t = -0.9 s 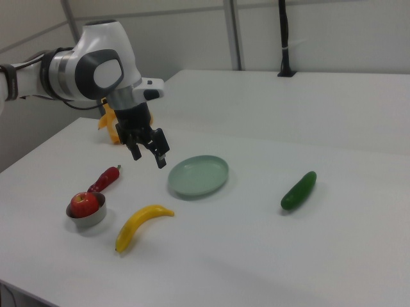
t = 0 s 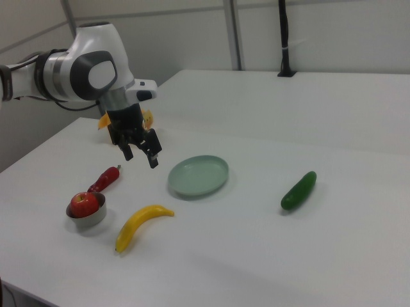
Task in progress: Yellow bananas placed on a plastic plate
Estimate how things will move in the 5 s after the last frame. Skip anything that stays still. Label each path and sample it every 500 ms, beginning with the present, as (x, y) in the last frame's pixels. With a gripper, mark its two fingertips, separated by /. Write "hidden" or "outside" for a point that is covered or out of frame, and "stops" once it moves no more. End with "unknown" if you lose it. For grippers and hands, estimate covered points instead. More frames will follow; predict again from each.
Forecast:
yellow banana: (139, 221) (139, 221) (137, 221) (135, 220) (143, 197) (165, 180) (191, 170) (198, 169) stops
gripper: (155, 166)/(132, 160) (152, 189)/(130, 182) (142, 212)/(122, 205) (142, 228)/(127, 223) (143, 211)/(137, 209) (165, 172)/(160, 169) (191, 156)/(185, 150) (195, 156)/(182, 141) (192, 159)/(176, 148) (178, 169)/(155, 165) (163, 163)/(140, 157)

